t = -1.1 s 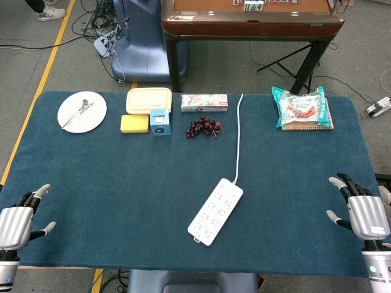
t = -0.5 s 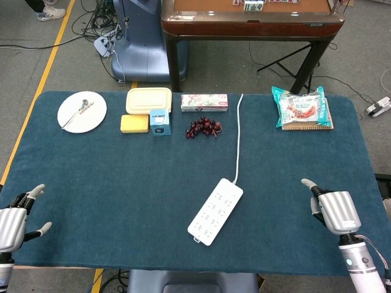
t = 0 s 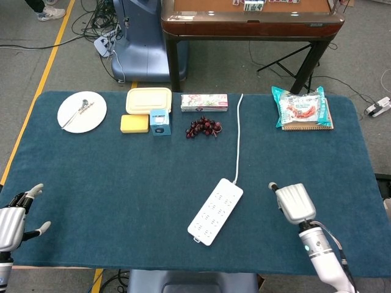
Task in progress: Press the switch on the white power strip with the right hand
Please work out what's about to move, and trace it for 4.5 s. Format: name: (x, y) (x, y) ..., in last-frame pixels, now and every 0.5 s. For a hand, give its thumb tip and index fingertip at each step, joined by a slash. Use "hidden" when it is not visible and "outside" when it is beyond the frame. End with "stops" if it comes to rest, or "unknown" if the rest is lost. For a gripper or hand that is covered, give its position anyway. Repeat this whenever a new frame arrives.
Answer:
left robot hand: (50, 222)/(42, 184) (48, 222)/(40, 184) (48, 223)/(40, 185) (48, 223)/(41, 186) (48, 223)/(41, 186) (48, 223)/(40, 186) (48, 223)/(40, 186) (50, 224)/(43, 187) (48, 222)/(40, 185) (43, 222)/(34, 185)
right robot hand: (280, 200)/(271, 185) (250, 204)/(241, 193) (242, 203)/(232, 193) (241, 201)/(231, 190) (240, 200)/(230, 189) (239, 201)/(230, 190) (240, 201)/(230, 190) (234, 203)/(222, 190) (268, 206)/(259, 185) (310, 214)/(307, 189)

